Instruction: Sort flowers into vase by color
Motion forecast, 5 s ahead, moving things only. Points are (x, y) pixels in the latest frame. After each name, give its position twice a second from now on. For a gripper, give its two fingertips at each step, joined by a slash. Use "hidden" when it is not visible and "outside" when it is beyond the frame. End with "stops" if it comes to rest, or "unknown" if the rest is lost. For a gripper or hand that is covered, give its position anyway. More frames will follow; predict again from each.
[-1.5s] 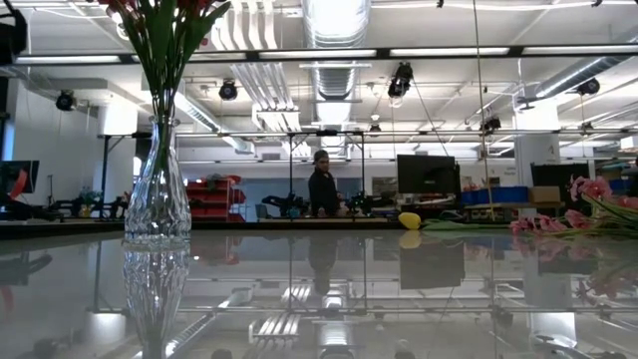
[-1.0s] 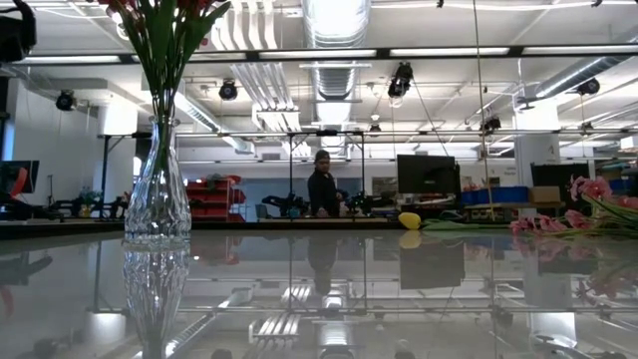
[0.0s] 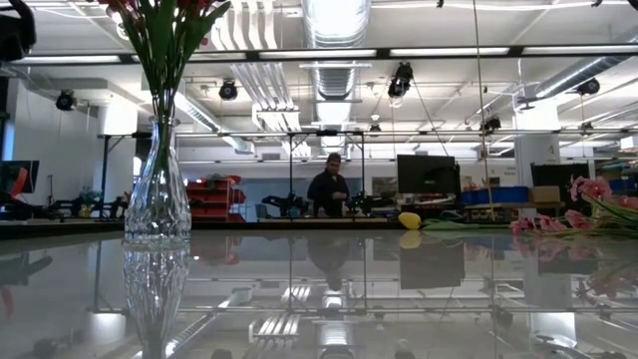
yellow tulip: (467, 224) (467, 224) (467, 224) (467, 224) (467, 224) (467, 224) (391, 122) (354, 20) hidden hidden hidden
pink flower sprig: (590, 213) (590, 213) (590, 213) (590, 213) (590, 213) (592, 211) (566, 213) (573, 213) stops
robot's left gripper: outside outside outside outside (34, 14)/outside (40, 23)/outside outside outside outside outside outside
robot's right gripper: outside outside (366, 75)/(392, 72) (416, 179)/(435, 175) (439, 230)/(451, 227) (438, 227)/(439, 227) (352, 103)/(352, 103) outside outside outside outside

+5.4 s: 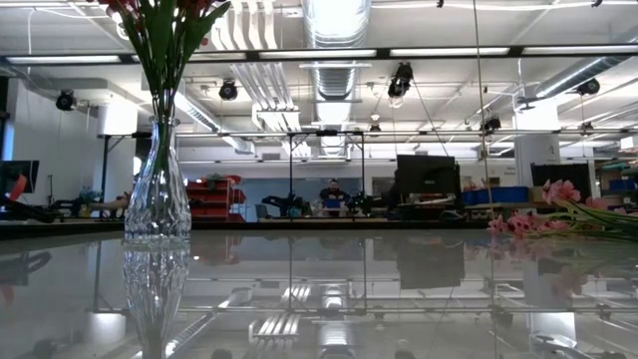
robot's right gripper: outside outside outside outside outside outside outside outside outside (293, 4)/(325, 33) (409, 124)/(443, 125)

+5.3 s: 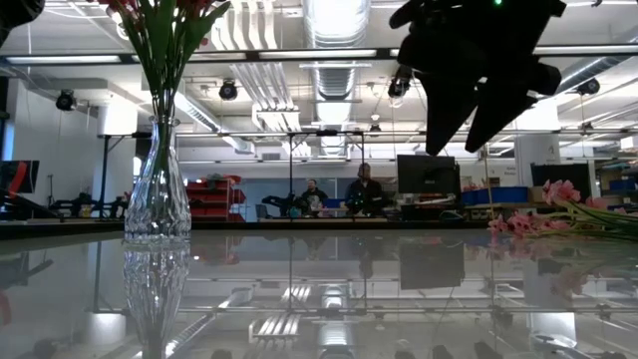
pink flower sprig: (573, 213) (573, 213) (573, 213) (575, 214) (578, 215) (585, 216) (593, 217) (584, 217) (529, 90) hidden hidden
robot's right gripper: (436, 150)/(470, 147) (420, 135)/(454, 135) (451, 171)/(487, 167) (494, 179)/(532, 174) (522, 212)/(557, 205) (543, 210)/(575, 203) (612, 212)/outside (619, 236)/(621, 235) (440, 50)/(440, 51) outside outside

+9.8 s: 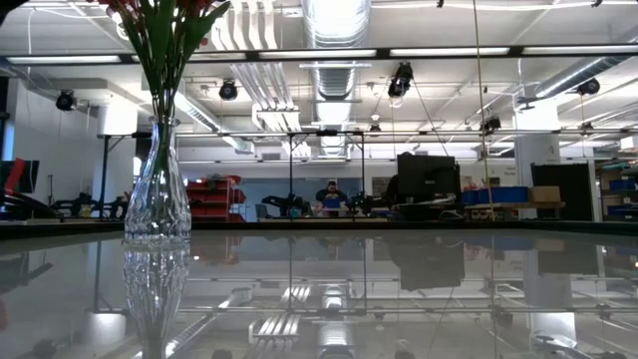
robot's right gripper: outside outside outside outside outside outside/(26, 9) outside outside outside outside outside

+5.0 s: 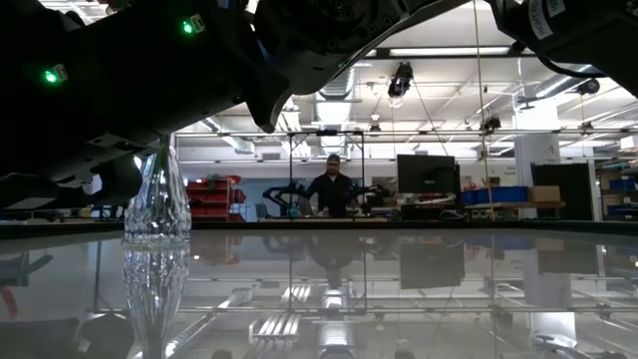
robot's left gripper: outside outside outside outside outside outside outside outside (44, 8)/(44, 8) (54, 33)/(54, 33) (68, 46)/(68, 46)
robot's right gripper: outside outside outside outside outside outside outside outside (457, 7)/(457, 7) (497, 61)/(497, 61) (504, 87)/(504, 87)

